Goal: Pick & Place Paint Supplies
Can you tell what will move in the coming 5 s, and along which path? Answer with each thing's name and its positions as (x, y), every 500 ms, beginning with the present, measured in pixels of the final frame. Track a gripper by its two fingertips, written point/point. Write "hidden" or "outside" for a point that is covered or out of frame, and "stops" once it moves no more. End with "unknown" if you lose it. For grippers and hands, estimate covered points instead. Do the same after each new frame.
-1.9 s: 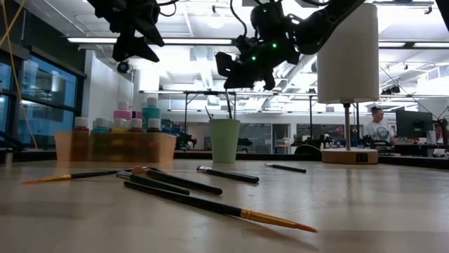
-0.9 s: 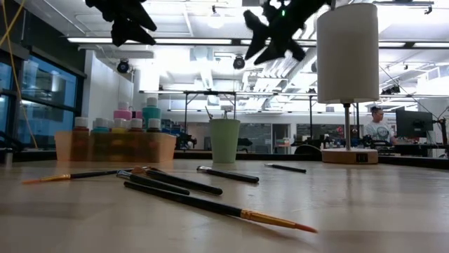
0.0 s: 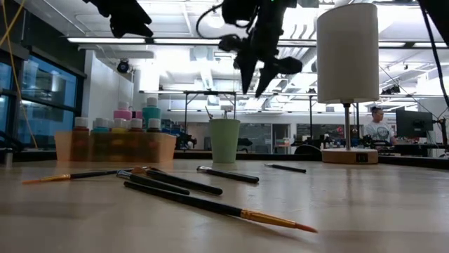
small black paintbrush with silver ferrule: (286, 168) (286, 168) (286, 168) (286, 168) (286, 168) (286, 168) (286, 168) (286, 168) (293, 167) (284, 152) (258, 124)
robot's right gripper: (245, 94)/(256, 97) (254, 128)/(266, 128) (264, 150)/(275, 149) (260, 152)/(270, 151) (262, 159)/(272, 158) (262, 160)/(272, 159) (262, 166)/(272, 165) (267, 171)/(273, 170) (269, 173)/(269, 173) (262, 156)/(262, 156) (231, 97)/(231, 97)

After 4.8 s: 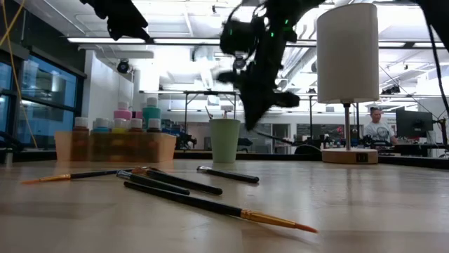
small black paintbrush with silver ferrule: (272, 137) (238, 105) (225, 101) (225, 115) (225, 130) (225, 136) stops
robot's left gripper: (149, 39)/(147, 27) (149, 39)/(147, 27) (149, 39)/(147, 27) (149, 39)/(147, 27) (148, 39)/(147, 27) (141, 46)/(142, 33) (123, 69)/(129, 54) (75, 95)/(89, 85) (35, 149)/(54, 145) outside/(16, 182) (20, 174)/(44, 174)
robot's right gripper: (250, 133)/(250, 133) (221, 60)/(221, 60) (219, 88)/(219, 88) (219, 94)/(223, 95) (219, 78)/(226, 81) (257, 82)/(264, 84) (289, 75)/(295, 79) (309, 50)/(313, 55) (313, 48)/(317, 54) stops

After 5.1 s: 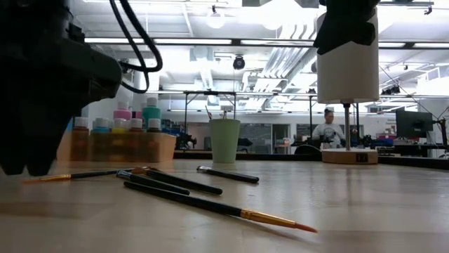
black paintbrush with gold ferrule: (83, 175) (83, 175) (83, 175) (82, 175) (81, 175) (84, 168) (93, 139) (117, 99) (182, 78) (207, 74) (213, 72)
robot's left gripper: (15, 173)/(41, 174) outside/(20, 202) outside/(6, 204) outside outside (7, 188)/(7, 188) (25, 129)/(25, 129) (55, 67)/(55, 67) (153, 46)/(153, 46) (183, 37)/(183, 37) (188, 33)/(188, 33)
robot's right gripper: (314, 48)/(318, 54) (314, 47)/(318, 54) (314, 47)/(318, 53) (315, 47)/(318, 53) (315, 47)/(318, 53) (315, 46)/(319, 53) (315, 45)/(318, 52) outside/(287, 9) (249, 22)/(235, 21) (208, 70)/(199, 56) (198, 60)/(198, 58)

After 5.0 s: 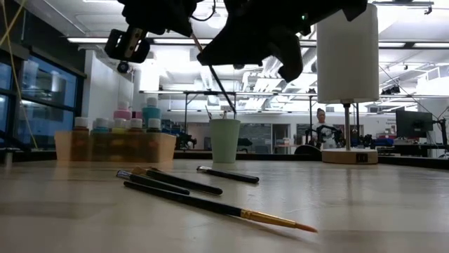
black paintbrush with gold ferrule: (213, 72) (221, 79) (236, 63) (230, 82) (226, 100) (227, 109) (227, 126) (227, 134) stops
robot's left gripper: (188, 33)/(188, 33) (188, 32)/(188, 31) (167, 23)/(167, 22) (153, 21)/(153, 20) (153, 33)/(154, 33) (153, 37)/(153, 36) (153, 36)/(154, 36) (151, 30)/(154, 28) (157, 40)/(158, 34) (142, 20)/(141, 13) (118, 20)/(116, 13)
robot's right gripper: (198, 60)/(198, 58) (208, 71)/(208, 70) (221, 51)/(221, 51) (220, 53)/(220, 53) (219, 83)/(219, 83) (217, 91)/(220, 92) (213, 91)/(222, 95) (232, 51)/(240, 59) (264, 15)/(271, 34) (220, 3)/(230, 26) (188, 68)/(203, 82)

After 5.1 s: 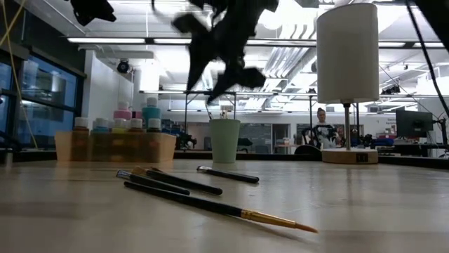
dark flat-tipped paintbrush: (229, 174) (229, 174) (229, 174) (229, 174) (229, 174) (228, 174) (240, 174) (243, 146) (227, 113) (214, 90) (225, 107)
black paintbrush with silver ferrule: (227, 175) (227, 175) (227, 175) (227, 175) (227, 175) (225, 175) (228, 176) (237, 179) (235, 180) (232, 179) (230, 179)
robot's left gripper: (115, 21)/(114, 13) (113, 23)/(111, 16) (110, 25)/(108, 18) (110, 26)/(107, 18) (108, 27)/(106, 19) (107, 27)/(105, 20) stops
robot's right gripper: (188, 89)/(205, 100) (190, 139)/(209, 147) (191, 149)/(208, 153) (191, 152)/(209, 154) (192, 167)/(211, 169) (203, 187)/(212, 186) (210, 189)/(211, 189) (208, 155)/(209, 155) (199, 84)/(199, 84) (210, 68)/(210, 68) (220, 86)/(220, 86)

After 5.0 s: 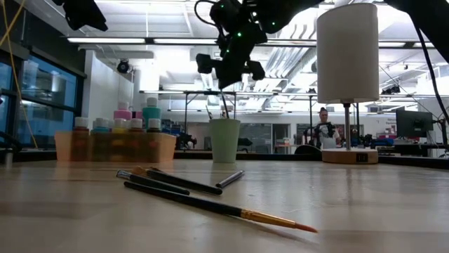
dark flat-tipped paintbrush: (225, 107) (218, 134) stops
robot's right gripper: (220, 86)/(220, 86) (217, 93)/(220, 94) (222, 78)/(230, 83) (238, 92)/(248, 96) (235, 129)/(251, 132) (224, 162)/(249, 166) (228, 171)/(243, 174) (232, 171)/(241, 172) stops

